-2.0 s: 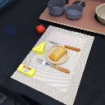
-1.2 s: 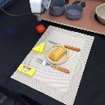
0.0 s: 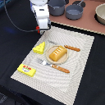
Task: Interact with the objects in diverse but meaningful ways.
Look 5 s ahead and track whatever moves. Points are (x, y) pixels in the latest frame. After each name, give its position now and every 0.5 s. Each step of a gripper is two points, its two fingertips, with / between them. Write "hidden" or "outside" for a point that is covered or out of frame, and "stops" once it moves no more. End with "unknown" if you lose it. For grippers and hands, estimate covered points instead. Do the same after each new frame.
red toy tomato: (40, 29) (40, 29) (41, 28) (45, 23) (53, 20) (59, 25) (64, 33) (65, 35) (65, 36) (65, 36) hidden
gripper: (42, 31)/(39, 23) (42, 32)/(38, 24) (42, 31)/(40, 26) (46, 24)/(44, 20) (53, 21)/(51, 17) (60, 26)/(57, 22) (65, 35)/(62, 31) (66, 36)/(64, 32) (73, 32)/(69, 24) (69, 32)/(66, 23) (62, 40)/(60, 29)

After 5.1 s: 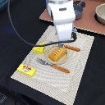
toy bread loaf: (58, 53) (58, 53) (58, 53) (58, 53) (58, 53) (58, 53) (58, 53) (59, 51) (63, 48) (70, 34) (67, 28)
gripper: (61, 43)/(58, 32) (60, 47)/(54, 36) (61, 51)/(55, 40) (61, 54)/(55, 43) (59, 56)/(54, 45) (59, 58)/(53, 47) (59, 58)/(54, 47) (61, 53)/(58, 46) (66, 50)/(62, 43) (76, 33)/(71, 27) (71, 28)/(67, 22)

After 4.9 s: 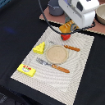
toy bread loaf: (69, 27) (61, 30) (59, 29) (57, 31) (55, 33) (53, 33) (51, 33) (50, 34) (49, 35) (49, 36) (50, 37)
gripper: (73, 27)/(68, 21) (65, 31)/(61, 25) (63, 30)/(59, 24) (61, 32)/(57, 26) (58, 34)/(55, 28) (56, 34)/(52, 28) (55, 33)/(51, 28) (54, 34)/(51, 28) (52, 37)/(48, 32) (51, 37)/(48, 32) (52, 36)/(49, 28)

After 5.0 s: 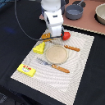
gripper: (52, 36)/(49, 28) (51, 32)/(49, 22) (42, 42)/(41, 31) (41, 43)/(40, 32) (45, 42)/(37, 33) (45, 42)/(35, 35) (46, 42)/(34, 36) (46, 43)/(34, 37) (45, 44)/(34, 38) (45, 46)/(34, 40) (44, 48)/(34, 41)

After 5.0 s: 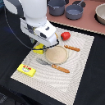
yellow cheese wedge: (39, 49) (38, 48) (36, 49) (37, 44) (45, 40) (54, 43) (57, 50) (55, 52) (54, 54) (55, 55) (55, 55)
gripper: (44, 48)/(34, 41) (43, 48)/(34, 42) (41, 47)/(37, 44) (43, 41)/(39, 39) (52, 36)/(47, 34) (61, 40)/(56, 38) (63, 47)/(58, 45) (61, 49)/(56, 47) (60, 51)/(55, 49) (66, 48)/(52, 43) (65, 34)/(50, 29)

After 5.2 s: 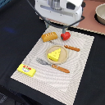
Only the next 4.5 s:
gripper: (64, 29)/(49, 24) (58, 28)/(47, 22) (54, 31)/(48, 22) (56, 29)/(52, 20) (56, 31)/(52, 22) (56, 33)/(52, 24) (56, 34)/(52, 25) (56, 37)/(52, 28) (55, 38)/(52, 29) (55, 37)/(52, 30)

